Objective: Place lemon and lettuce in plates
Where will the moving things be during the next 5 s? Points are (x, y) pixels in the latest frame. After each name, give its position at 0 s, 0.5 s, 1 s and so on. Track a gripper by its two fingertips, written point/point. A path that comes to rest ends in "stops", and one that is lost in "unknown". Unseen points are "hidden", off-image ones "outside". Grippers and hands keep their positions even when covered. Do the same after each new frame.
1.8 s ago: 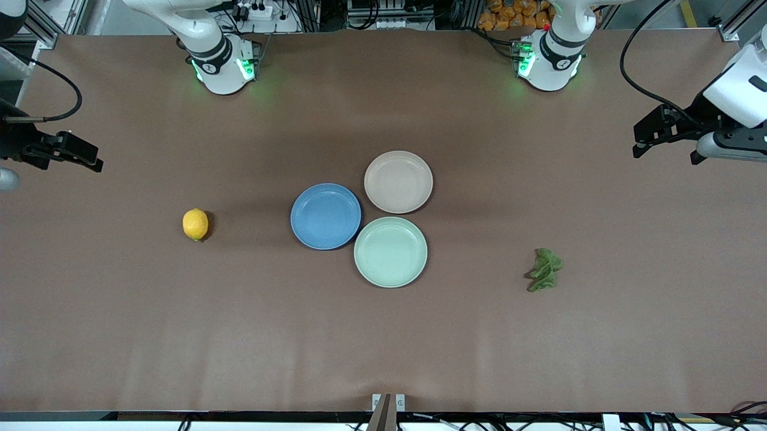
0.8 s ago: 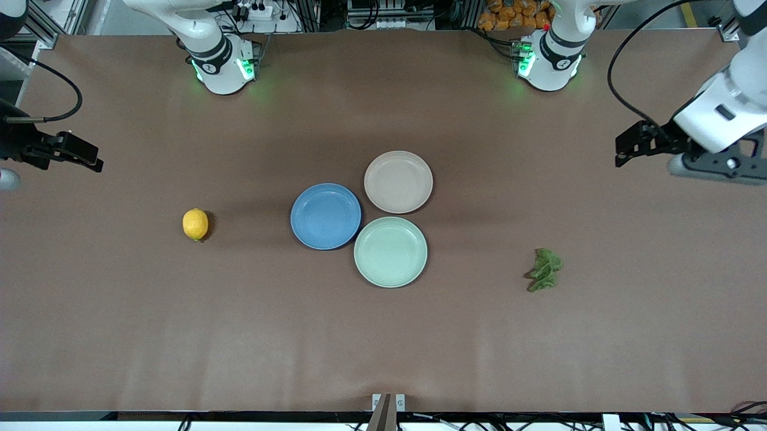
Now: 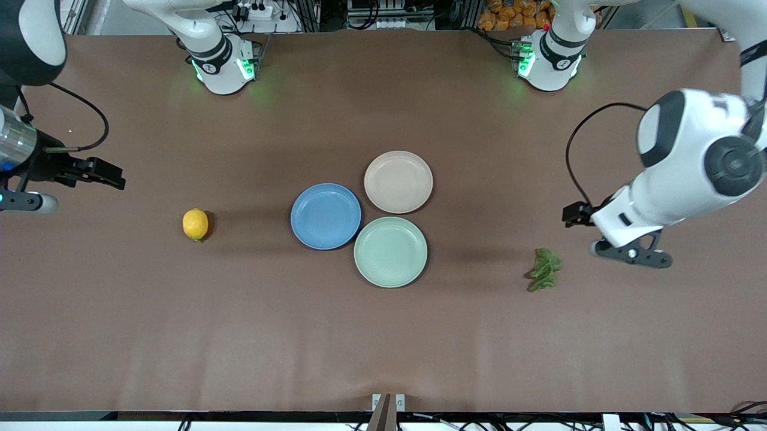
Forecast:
green lettuce leaf: (545, 269) (545, 269) (545, 269) hidden hidden hidden (545, 269) (539, 263) (530, 252) (513, 236) hidden
robot's left gripper: (569, 224)/(610, 232) (548, 247)/(585, 259) (539, 253)/(573, 266) (531, 257)/(563, 270) (527, 258)/(558, 270) (528, 261)/(558, 273) (531, 265)/(558, 276) (540, 271)/(546, 273) (542, 273)/(543, 273) (510, 239)/(511, 239) (465, 203)/(467, 203)
robot's right gripper: (77, 183)/(122, 185) (101, 200)/(142, 201) (126, 214)/(164, 212) (146, 217)/(181, 215) (160, 221)/(193, 219) (169, 222)/(201, 220) (177, 225)/(207, 223) (183, 228)/(213, 226) (185, 229)/(214, 227) (192, 231)/(210, 229) (196, 235)/(215, 233)

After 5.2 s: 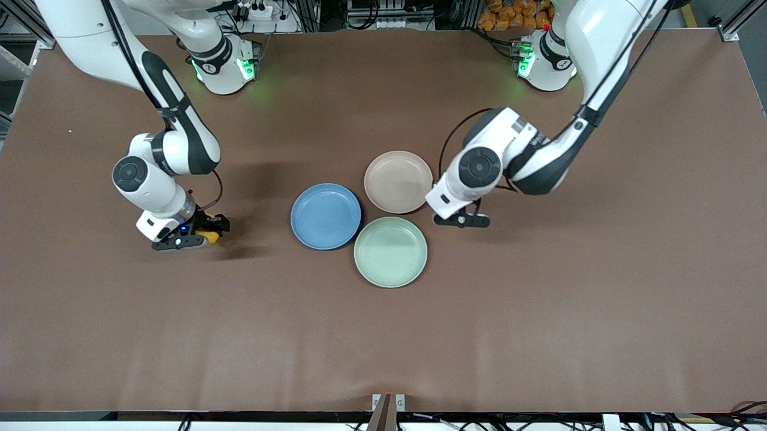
yellow lemon: (207, 231) (245, 232) (284, 220) (308, 212) (320, 210) stops
robot's left gripper: (453, 192)/(454, 192) (428, 169)/(430, 170) (405, 166)/(406, 166) (395, 168)/(396, 168) (389, 171)/(399, 171) (378, 170)/(407, 171) (389, 193)/(420, 191) (422, 228)/(454, 225) (474, 253)/(508, 253) (491, 257)/(524, 258) (509, 242)/(542, 245)
robot's right gripper: (202, 237)/(221, 234) (240, 239)/(259, 236) (278, 225)/(297, 224) (304, 215)/(322, 215) (316, 215)/(333, 215) (314, 216)/(335, 216) (301, 217)/(331, 220) (274, 220)/(307, 222) (219, 221)/(256, 221) (162, 223)/(201, 223) (117, 211)/(159, 213)

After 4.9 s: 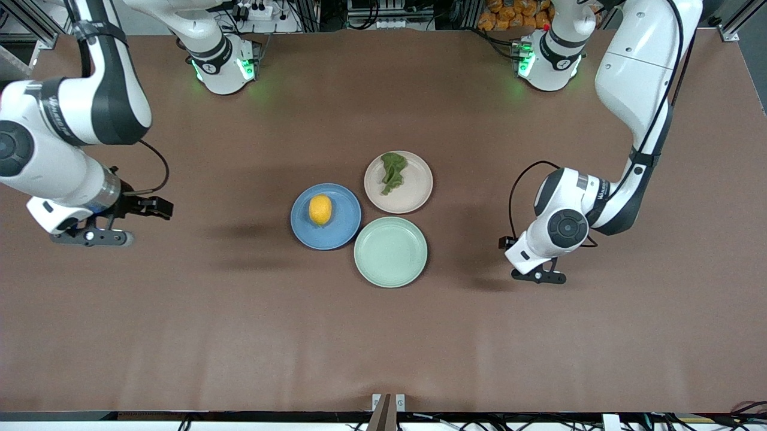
robot's left gripper: (508, 247)/(540, 250) (533, 222)/(570, 226) (554, 213)/(595, 216) (578, 207)/(624, 210) (590, 176)/(638, 182) (602, 164)/(653, 170) (613, 163)/(664, 168) stops
robot's right gripper: (125, 214)/(166, 215) (95, 196)/(139, 200) (59, 189)/(107, 194) (38, 185)/(89, 191) (37, 181)/(86, 187) (65, 165)/(111, 169) stops

